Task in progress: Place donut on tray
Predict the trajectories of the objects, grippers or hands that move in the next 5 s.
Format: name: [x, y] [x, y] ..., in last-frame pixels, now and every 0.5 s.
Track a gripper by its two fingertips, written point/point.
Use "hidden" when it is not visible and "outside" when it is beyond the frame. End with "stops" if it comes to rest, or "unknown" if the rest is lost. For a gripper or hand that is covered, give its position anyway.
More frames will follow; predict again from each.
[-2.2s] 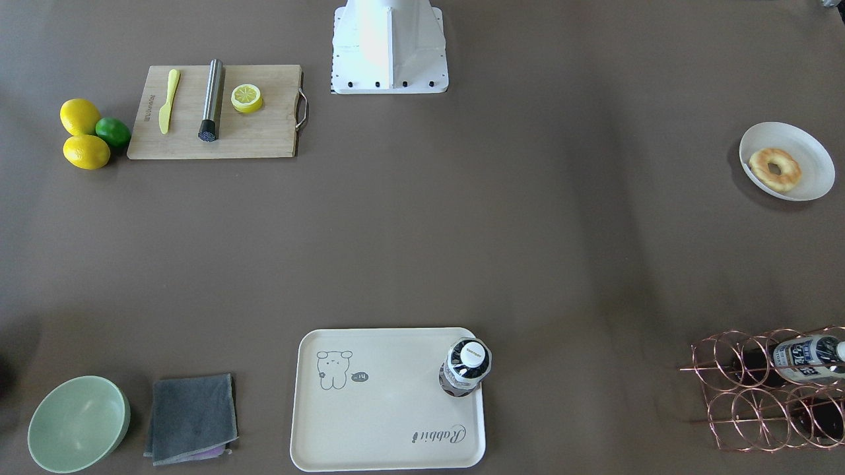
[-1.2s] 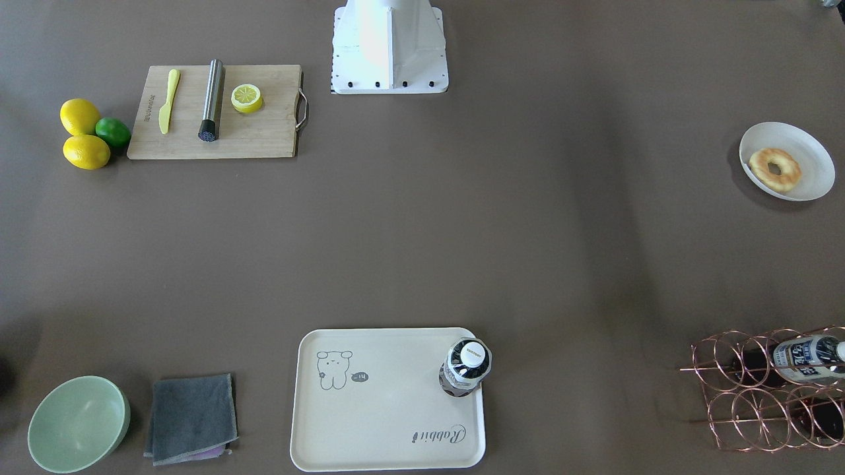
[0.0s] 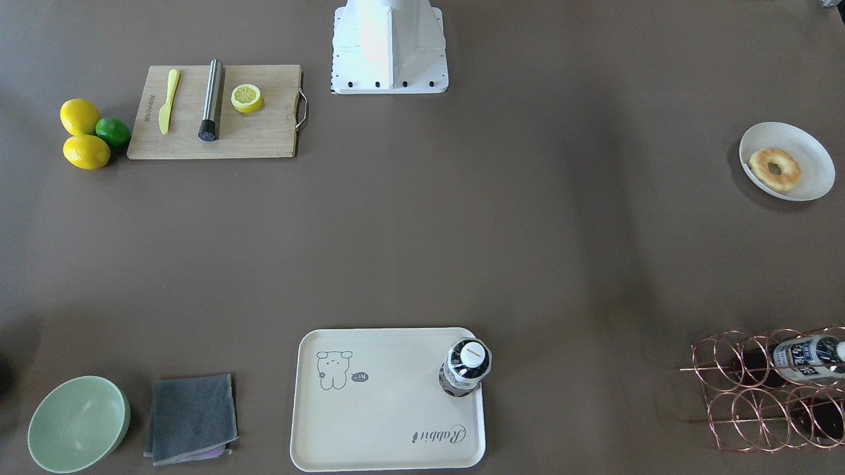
white plate: [787, 161] [787, 161] [787, 161] [786, 159] [784, 157] [782, 154] [777, 158] [763, 169] [712, 182] [619, 196] [510, 206]
golden donut: [775, 169] [775, 169] [775, 169] [773, 166] [770, 160] [767, 154] [759, 155] [742, 165] [692, 179] [599, 194] [492, 207]
robot's left gripper: outside outside outside outside/[838, 170] outside/[815, 159] [827, 162]/[815, 159] [819, 162]/[818, 162] [814, 173]/[813, 173] [769, 179]/[768, 179] [676, 185]/[674, 185] [551, 199]/[550, 199]
robot's right gripper: outside outside outside outside outside outside outside outside outside [1, 209]/outside [115, 203]/[75, 198]

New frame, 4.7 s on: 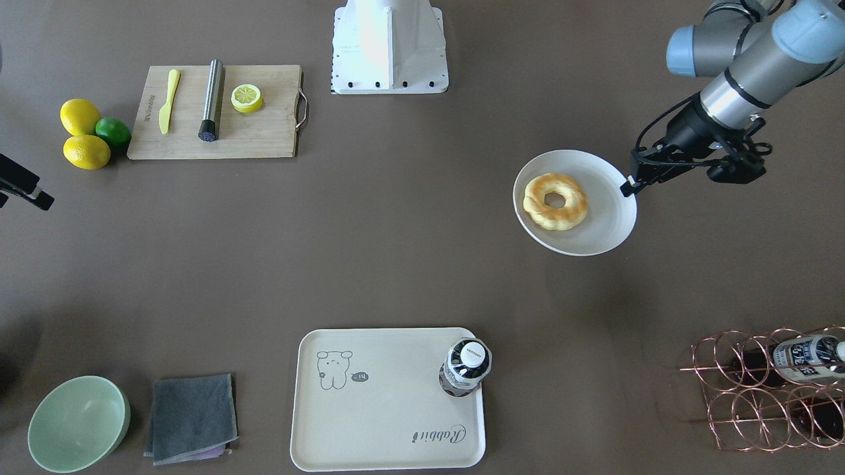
white plate: [574, 202] [451, 210] [376, 190] [344, 180] [337, 178] [338, 178] [340, 178] [342, 178] [341, 180] [337, 239] [334, 334]
golden donut: [556, 201] [435, 213] [361, 193] [330, 183] [323, 181] [323, 181] [327, 182] [330, 182] [329, 185] [325, 242] [321, 334]
robot's left gripper: [623, 194]/[621, 194] [500, 194]/[498, 194] [426, 168]/[424, 169] [393, 157]/[391, 158] [389, 156]/[387, 156] [389, 156]/[387, 156] [389, 155]/[387, 155] [390, 154]/[387, 154] [429, 143]/[394, 145] [506, 142]/[460, 140] [553, 153]/[505, 148]
robot's right gripper: [51, 206]/[9, 205] [170, 192]/[132, 185] [266, 161]/[231, 153] [299, 145]/[270, 134] [306, 144]/[282, 133] [310, 146]/[296, 139] [316, 148]/[304, 141] [313, 144]/[312, 143] [312, 145]/[311, 144] [302, 173]/[302, 172] [311, 277]/[310, 276]

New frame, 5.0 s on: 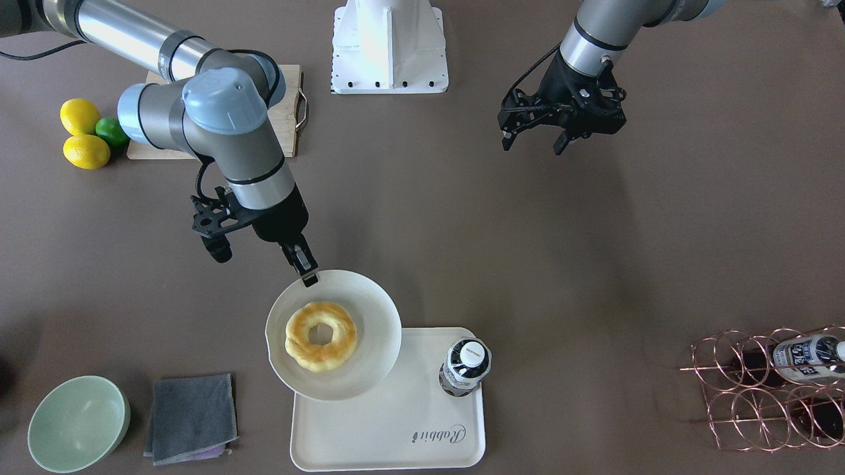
white plate: [334, 335] [346, 359] [359, 383] [371, 406] stops
golden donut: [321, 335] [334, 359] [347, 383] [359, 406] stops
robot's left gripper: [553, 153]/[506, 148] [561, 154]/[513, 150] [560, 155]/[512, 150] [558, 155]/[511, 150] [580, 161]/[532, 155] [679, 176]/[628, 165] [831, 196]/[776, 182] outside outside outside outside
robot's right gripper: [311, 279]/[310, 278] [332, 343]/[332, 342] [347, 356]/[345, 353] [347, 362]/[324, 333] [237, 321]/[203, 298] [49, 259]/[9, 248] outside outside outside stops

